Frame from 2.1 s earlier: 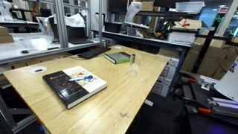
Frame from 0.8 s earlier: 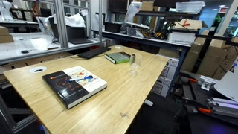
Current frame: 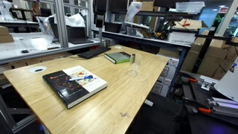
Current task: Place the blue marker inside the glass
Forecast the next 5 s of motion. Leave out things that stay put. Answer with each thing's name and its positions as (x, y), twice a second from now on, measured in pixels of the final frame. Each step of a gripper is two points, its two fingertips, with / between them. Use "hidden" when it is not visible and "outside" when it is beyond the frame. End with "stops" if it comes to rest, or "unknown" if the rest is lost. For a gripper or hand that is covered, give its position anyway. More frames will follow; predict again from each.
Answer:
gripper: (96, 24)/(99, 27) (95, 25)/(99, 29) (96, 41)/(104, 44) (88, 52)/(97, 56) (91, 64)/(97, 69) (89, 71)/(94, 77) (89, 72)/(94, 78) (92, 74)/(97, 80) (89, 69)/(94, 76) (90, 74)/(94, 80) (90, 73)/(93, 79)

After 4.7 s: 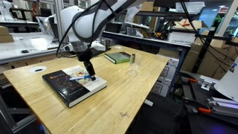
gripper: (90, 73)/(94, 80) (90, 73)/(92, 78) (90, 74)/(90, 75) (89, 75)/(89, 75) (87, 71)/(88, 71) (93, 71)/(101, 71) (84, 67)/(98, 66) (81, 71)/(96, 70) (81, 73)/(96, 72) (82, 75)/(94, 75) (82, 75)/(87, 75)

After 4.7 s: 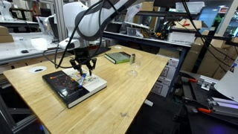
blue marker: (82, 80) (81, 77) (81, 74) (91, 67) (94, 66) (98, 63) (109, 59) (123, 53) (137, 48) (142, 48) (145, 49)
gripper: (82, 75)/(91, 75) (82, 75)/(86, 75) (85, 69)/(88, 69) (98, 62)/(100, 63) (101, 62)/(104, 62) (104, 60)/(106, 61) (114, 52)/(116, 53) (130, 41)/(132, 42) (143, 41)/(145, 42) (152, 43)/(154, 43) (152, 44)/(154, 44)

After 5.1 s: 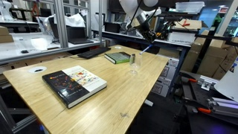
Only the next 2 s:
blue marker: (146, 49) (142, 53) (139, 57) (136, 60) (135, 61)
gripper: (152, 44)/(154, 44) (150, 47)/(152, 48) (147, 46)/(148, 47) (144, 44)/(149, 46) (136, 42)/(143, 46)

